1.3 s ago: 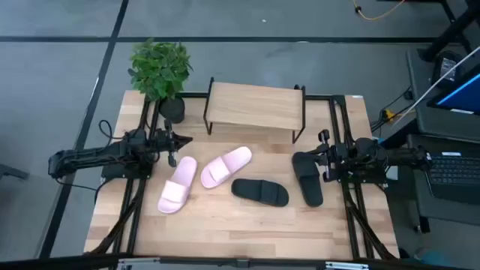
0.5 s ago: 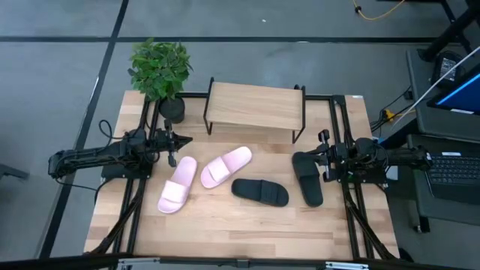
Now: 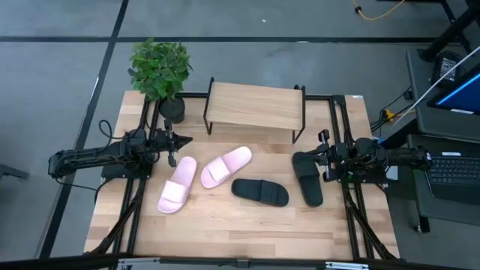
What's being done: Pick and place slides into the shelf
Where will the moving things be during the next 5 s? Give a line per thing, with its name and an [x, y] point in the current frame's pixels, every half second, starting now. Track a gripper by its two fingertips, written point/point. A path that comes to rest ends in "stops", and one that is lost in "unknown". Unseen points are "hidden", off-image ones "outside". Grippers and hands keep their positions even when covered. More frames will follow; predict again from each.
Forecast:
robot's left gripper: [193, 139]/[193, 139] [193, 139]/[193, 139] [193, 139]/[193, 139] [193, 139]/[193, 139] [193, 139]/[193, 139] [193, 139]/[193, 139] [193, 139]/[193, 139] [193, 139]/[193, 139] [193, 141]/[193, 141] [193, 151]/[193, 151] [193, 151]/[193, 151]

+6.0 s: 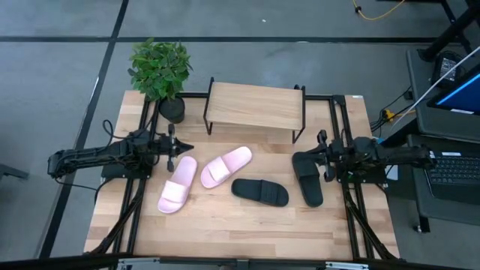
robot's right gripper: [304, 154]/[303, 153] [310, 157]/[310, 157] [312, 168]/[312, 168] [313, 178]/[313, 178] [314, 180]/[314, 180] [315, 172]/[316, 171] [313, 174]/[315, 170] [313, 181]/[314, 176] [311, 179]/[312, 174] [311, 177]/[311, 172] [311, 175]/[312, 170]

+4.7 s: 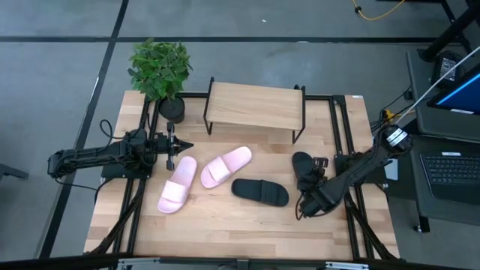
black slide sandal: [307, 179] [306, 179] [306, 178] [304, 175] [302, 163] [300, 139] [298, 116] [295, 113] [292, 111] stops
robot's right gripper: [311, 176]/[312, 171] [311, 174]/[312, 170] [311, 171]/[311, 169] [313, 169]/[313, 169] [306, 154]/[306, 153] [304, 132]/[304, 131] [307, 111]/[307, 110] [299, 101]/[300, 100] [302, 98]/[302, 98] [296, 101]/[296, 101] [297, 100]/[297, 99]

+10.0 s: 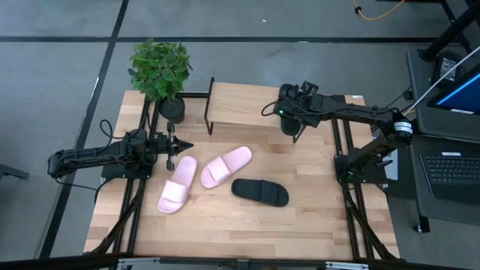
robot's left gripper: [194, 145]/[194, 145] [194, 145]/[194, 145] [194, 145]/[194, 145] [194, 145]/[194, 145] [194, 147]/[194, 147] [194, 148]/[194, 148] [194, 148]/[194, 148] [194, 148]/[194, 148] [194, 148]/[194, 148] [194, 151]/[194, 151] [194, 155]/[194, 155]
robot's right gripper: [296, 103]/[299, 98] [293, 101]/[296, 95] [292, 106]/[294, 100] [281, 113]/[283, 107] [279, 130]/[279, 129] [277, 155]/[277, 155] [284, 165]/[284, 165] [288, 180]/[288, 180] [287, 183]/[287, 183] [282, 194]/[282, 194] [281, 198]/[281, 197]

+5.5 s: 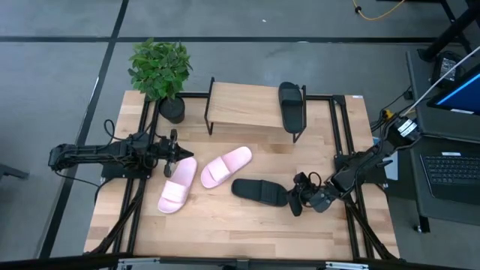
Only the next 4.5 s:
black slide sandal: [260, 192] [260, 192] [260, 192] [259, 192] [258, 192] [256, 192] [261, 193] [266, 189] [266, 179] [265, 175]
robot's right gripper: [279, 197]/[280, 196] [277, 197]/[280, 194] [276, 199]/[279, 196] [272, 200]/[275, 197] [270, 198]/[272, 195] [270, 198]/[271, 198] [273, 201]/[273, 201] [286, 196]/[286, 195] [284, 182]/[284, 182] [282, 180]/[282, 180]

